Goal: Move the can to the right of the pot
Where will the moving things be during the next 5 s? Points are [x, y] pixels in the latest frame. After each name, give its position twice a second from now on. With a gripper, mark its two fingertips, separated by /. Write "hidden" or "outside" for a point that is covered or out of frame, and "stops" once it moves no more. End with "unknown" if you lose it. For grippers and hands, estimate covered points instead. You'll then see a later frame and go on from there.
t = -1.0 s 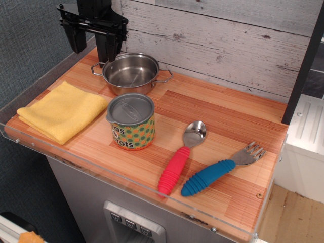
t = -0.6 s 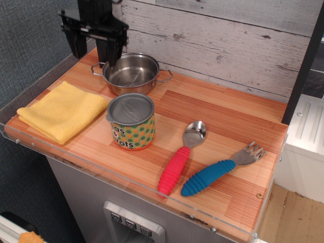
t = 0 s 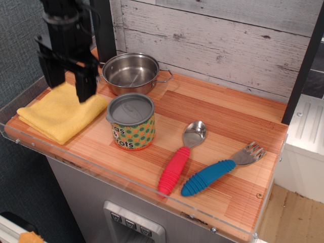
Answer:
peas and carrots can: [132, 121] [132, 121] [132, 121] [134, 120] [148, 111] [163, 101] [178, 93] [196, 90] [208, 90] [212, 90] [212, 90]
black robot gripper: [58, 86]/[85, 100] [67, 108]/[86, 130] [79, 118]/[93, 140] [100, 112]/[115, 136] [116, 107]/[133, 130] [133, 98]/[150, 120] [148, 91]/[166, 112] [166, 87]/[184, 108] [179, 84]/[197, 104] [175, 84]/[195, 102] [141, 69]/[165, 83]

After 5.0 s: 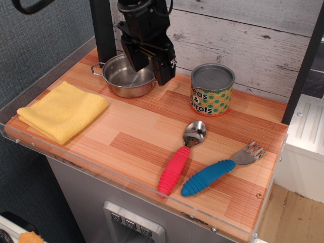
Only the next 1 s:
black robot gripper: [141, 69]/[165, 83] [116, 53]/[146, 66] [100, 45]/[136, 52]

